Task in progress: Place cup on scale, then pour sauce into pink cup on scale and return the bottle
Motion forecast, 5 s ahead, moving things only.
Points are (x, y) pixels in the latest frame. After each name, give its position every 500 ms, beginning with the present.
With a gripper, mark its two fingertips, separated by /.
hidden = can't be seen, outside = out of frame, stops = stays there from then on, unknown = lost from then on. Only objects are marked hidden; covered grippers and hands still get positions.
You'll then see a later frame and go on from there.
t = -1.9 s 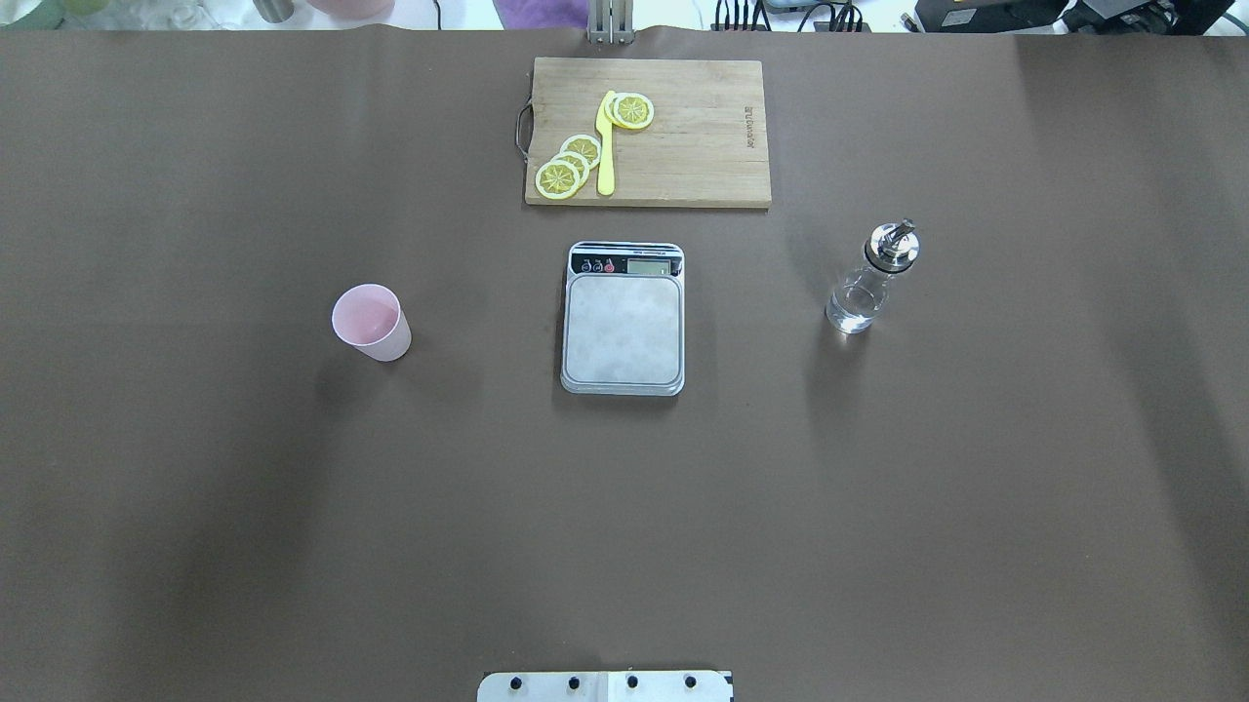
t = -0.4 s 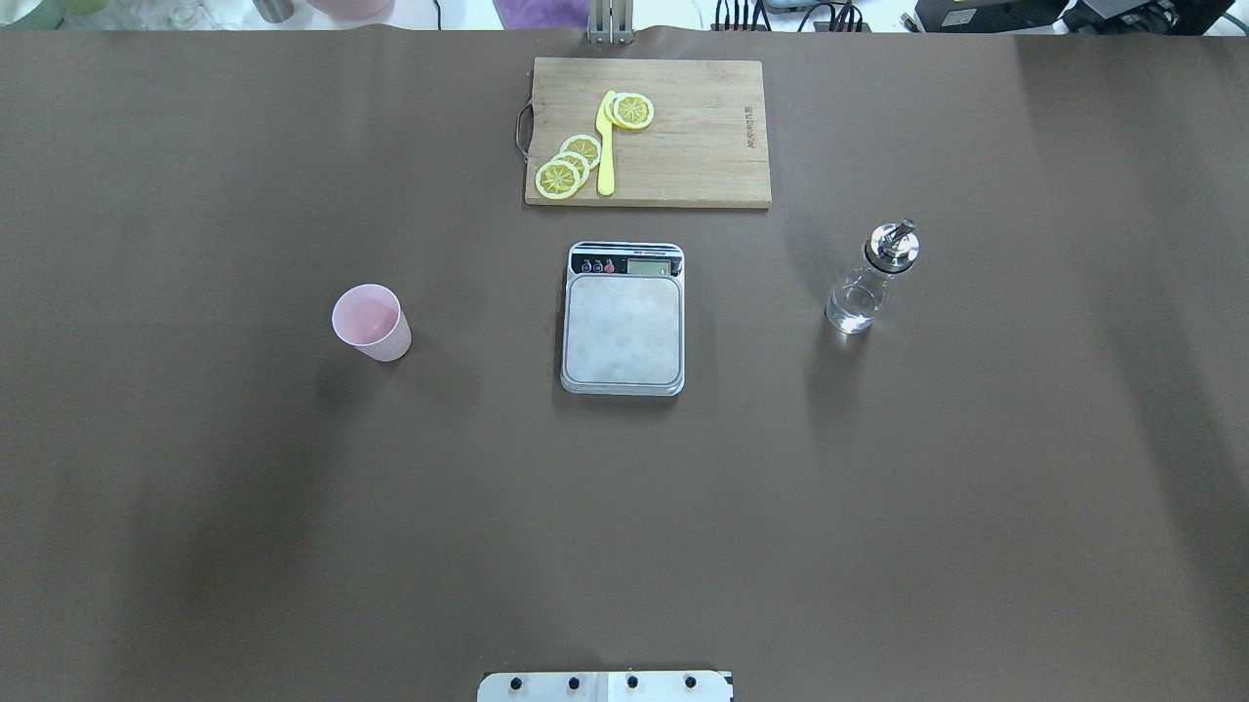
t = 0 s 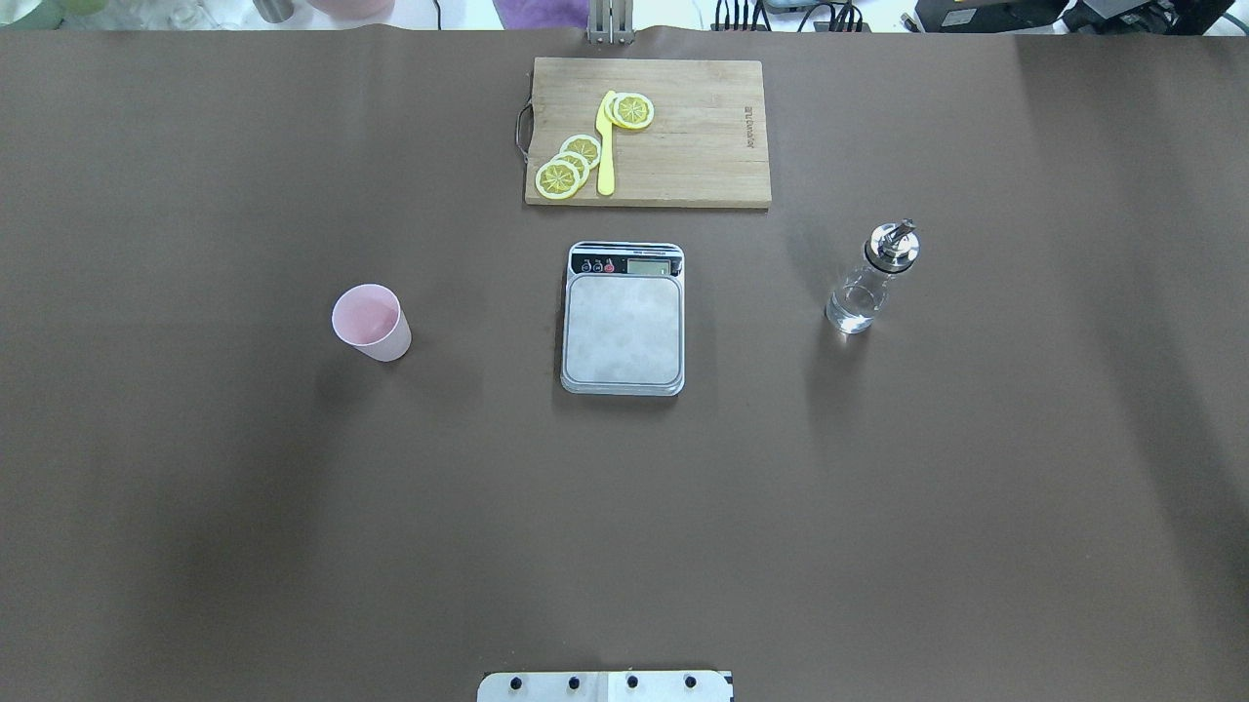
pink plastic cup: (371, 322) (371, 322) (371, 322) (371, 322) (371, 322) (371, 322) (371, 322) (371, 322) (371, 322) (377, 318) (400, 303)
left gripper: outside outside outside outside (105, 213)/(98, 209) (175, 222)/(165, 218) (272, 260)/(259, 256) (349, 296)/(332, 292) (349, 302)/(335, 302) (347, 302)/(340, 306) (375, 285)/(367, 289)

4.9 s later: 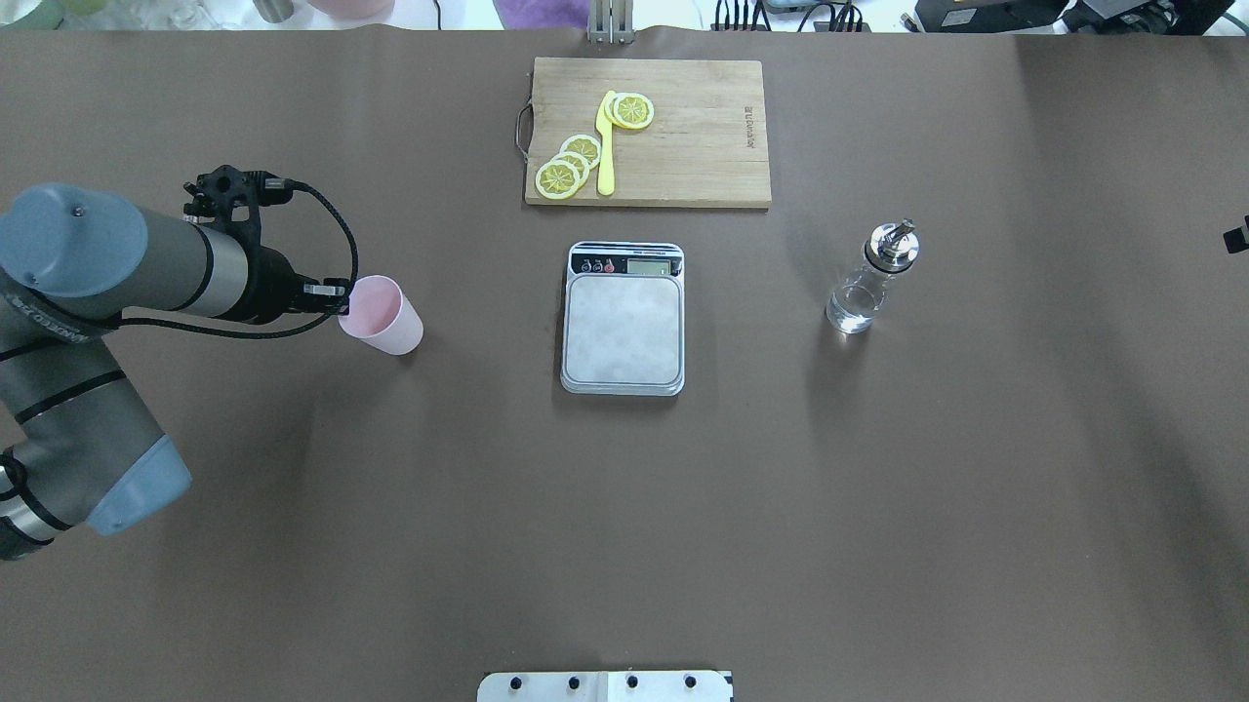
pink plastic cup: (381, 314) (479, 260) (540, 271) (590, 284) (604, 289) (607, 293) (610, 296) (606, 299) stops
left gripper: (351, 298)/(343, 302) (470, 232)/(462, 236) (543, 241)/(536, 239) (603, 254)/(597, 250) (621, 260)/(615, 256) (625, 264)/(619, 260) (629, 268)/(623, 264) (632, 276)/(630, 263) (612, 264)/(612, 247) (582, 242)/(580, 226) (437, 202)/(440, 185)
right gripper: (1226, 246)/(1235, 234) (1211, 244)/(1226, 227) (1171, 246)/(1189, 230) (1150, 249)/(1170, 233) (1149, 250)/(1169, 234) (1149, 250)/(1169, 234) (1149, 250)/(1169, 234) (1149, 250)/(1169, 234) (1132, 254)/(1164, 231) (1106, 260)/(1155, 227) (1071, 266)/(1122, 223)

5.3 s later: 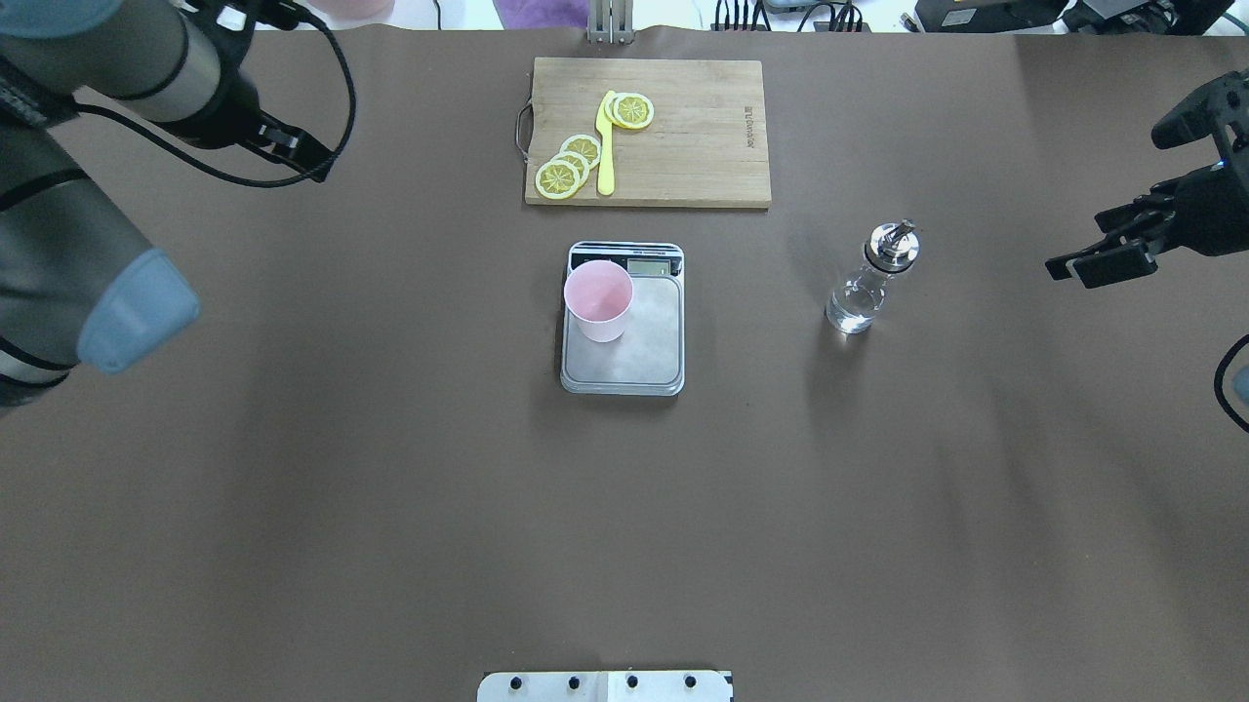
left gripper: (324, 174)/(330, 156) (189, 156)/(197, 140) outside outside outside outside outside outside outside outside outside
right gripper: (1048, 269)/(1097, 220) (1010, 271)/(1045, 216) (956, 282)/(976, 222) (953, 294)/(966, 233) (953, 295)/(964, 234) (927, 291)/(938, 235) (890, 297)/(901, 243) (883, 309)/(895, 251) (889, 320)/(902, 258) (874, 325)/(890, 264) (856, 322)/(876, 263)

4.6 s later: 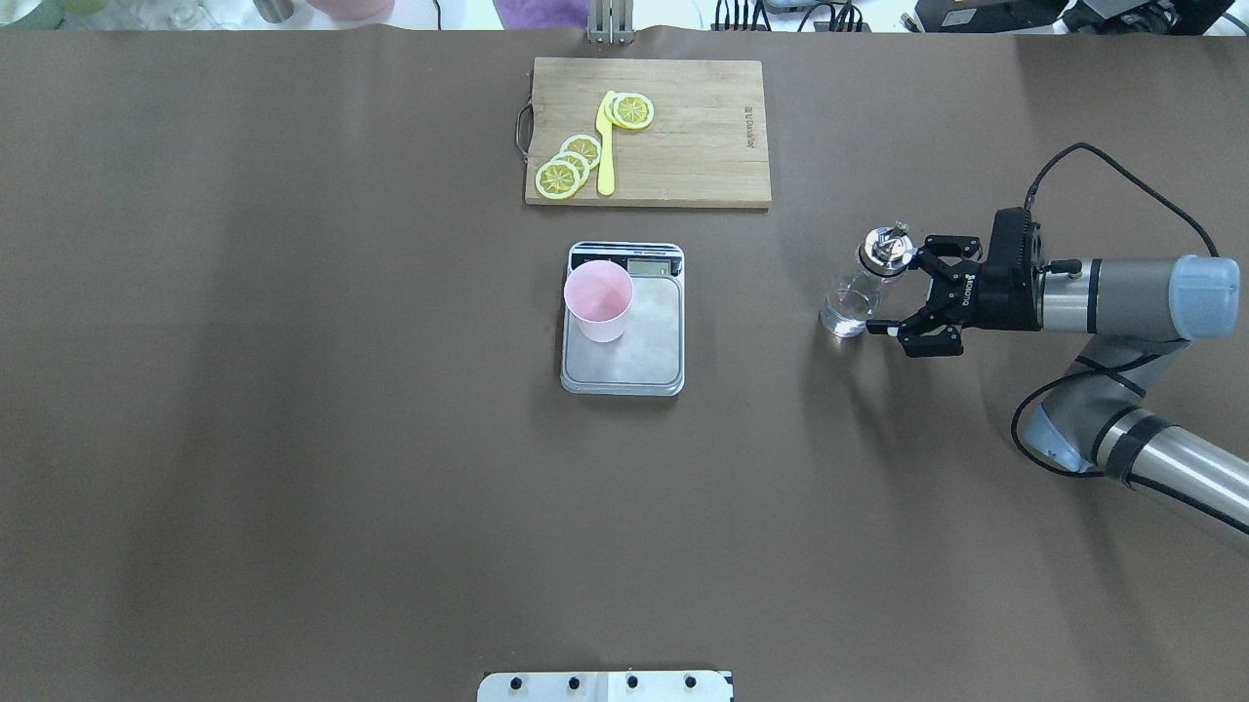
glass bottle with metal spout: (865, 283) (865, 283) (865, 283) (862, 287) (862, 290) (861, 289) (865, 277) (889, 248) (898, 215) (889, 197) (818, 222)
right gripper: (868, 326)/(886, 265) (851, 321)/(873, 262) (839, 317)/(864, 263) (834, 313)/(858, 268) (834, 313)/(858, 270) (833, 313)/(857, 270) (836, 302)/(860, 259) (857, 273)/(880, 232) (864, 242)/(886, 201) (856, 227)/(879, 184) (785, 254)/(820, 206)

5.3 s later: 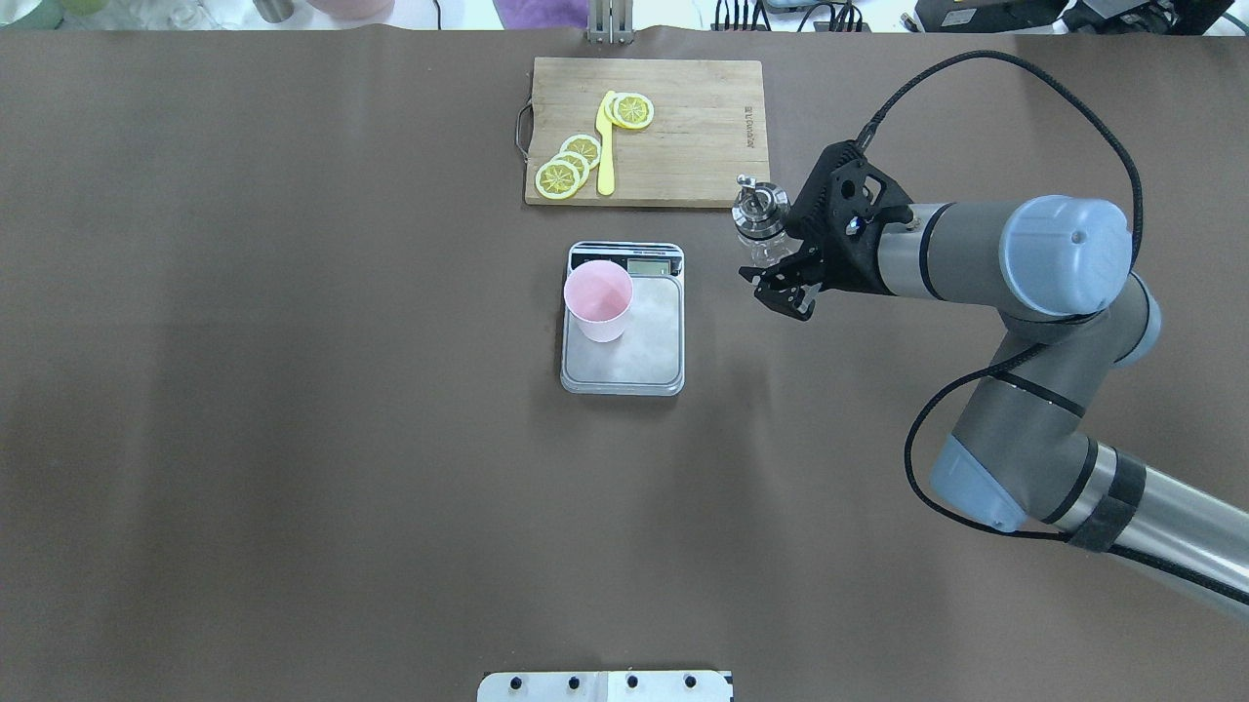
glass bottle with metal spout: (775, 238) (775, 268) (764, 268) (753, 266) (742, 261) (734, 251) (726, 240) (737, 245) (736, 260) stops
right gripper: (742, 271)/(783, 220) (747, 296)/(784, 245) (740, 296)/(778, 245) (731, 293)/(771, 242) (723, 289)/(762, 238) (717, 278)/(747, 228) (710, 267)/(732, 218) (719, 272)/(740, 221) (714, 285)/(734, 234) stops

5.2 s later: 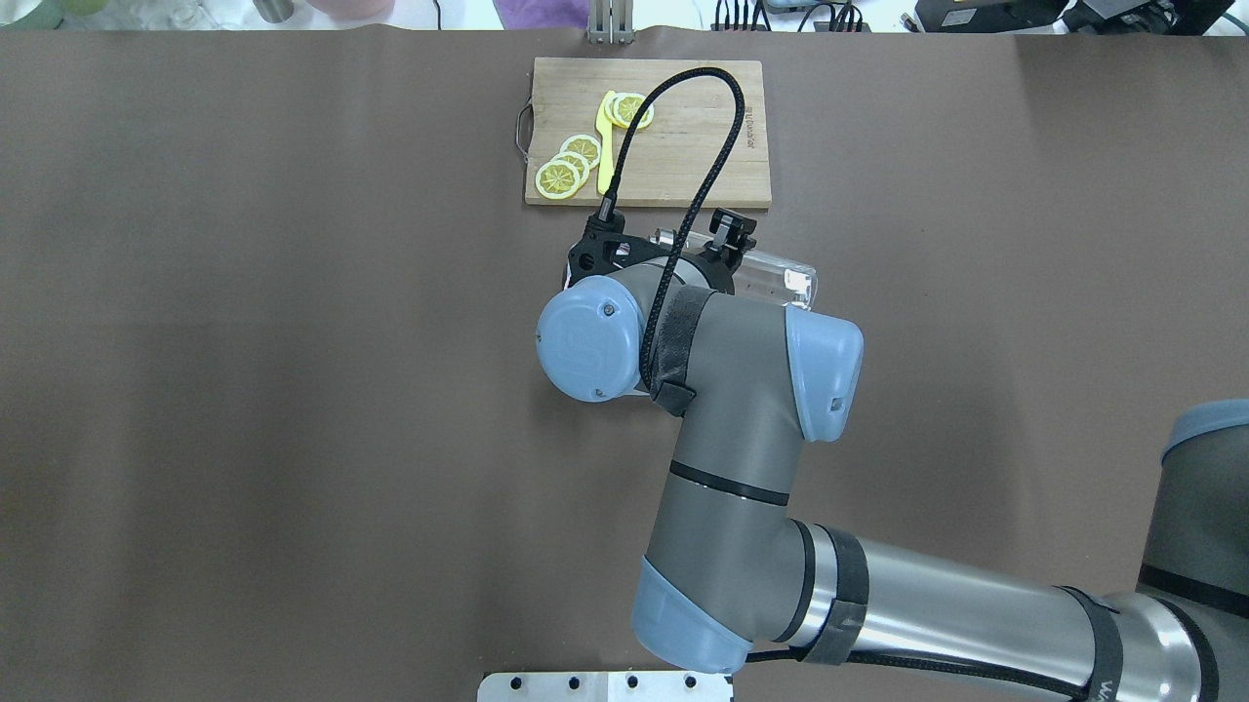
right gripper: (710, 294)/(728, 242) (705, 294)/(722, 242) (700, 294)/(716, 242) (699, 295)/(714, 242) (706, 298)/(721, 245) (709, 302)/(723, 248) (709, 304)/(723, 249) (706, 305)/(718, 249) (709, 311)/(720, 254) (720, 318)/(730, 261) (724, 322)/(734, 265)

